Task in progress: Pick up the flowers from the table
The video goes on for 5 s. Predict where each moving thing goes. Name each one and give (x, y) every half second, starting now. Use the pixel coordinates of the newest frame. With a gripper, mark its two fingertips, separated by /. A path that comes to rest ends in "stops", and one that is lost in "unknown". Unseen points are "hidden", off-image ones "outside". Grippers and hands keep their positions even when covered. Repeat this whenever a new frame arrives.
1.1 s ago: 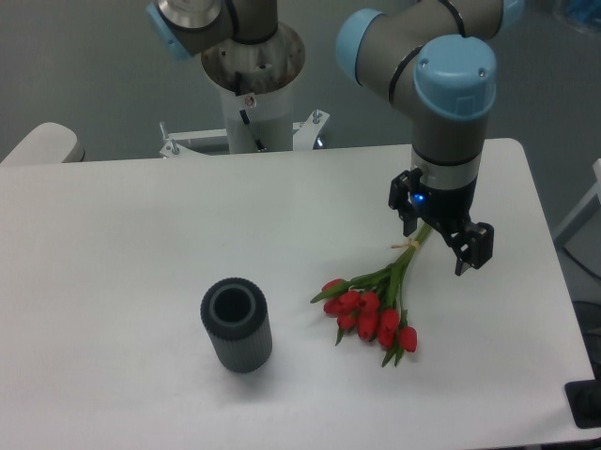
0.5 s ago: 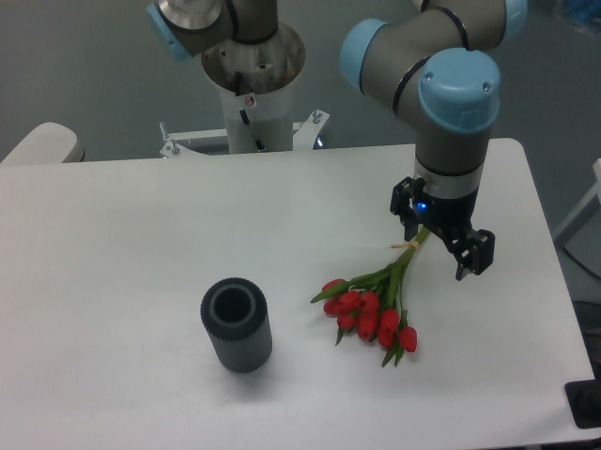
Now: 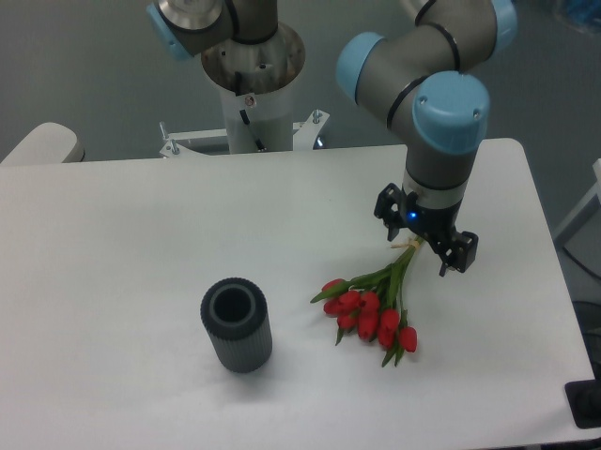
bouquet of red tulips: (380, 298) (380, 298) (380, 298) (380, 298) (380, 298) (380, 298) (380, 298) (376, 296) (375, 296) (377, 303) (380, 316)
gripper: (441, 269)/(394, 237) (433, 280)/(384, 258) (424, 277)/(380, 254) (421, 278)/(378, 255) (415, 274)/(376, 248) (412, 274)/(372, 250) (405, 277)/(365, 254) (396, 278)/(374, 265) (392, 276)/(383, 271) (398, 279)/(389, 274) (413, 298)/(402, 292)

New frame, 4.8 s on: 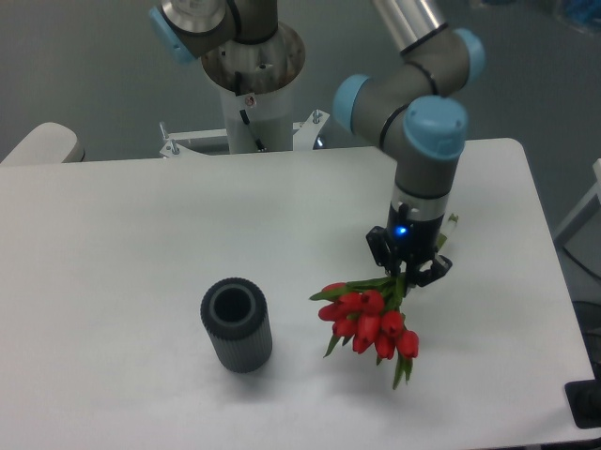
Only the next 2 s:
bouquet of red tulips: (379, 309) (383, 317) (397, 297) (405, 288) (407, 287)
gripper: (402, 291)/(392, 286) (401, 310)/(388, 304) (403, 300)/(390, 293) stops

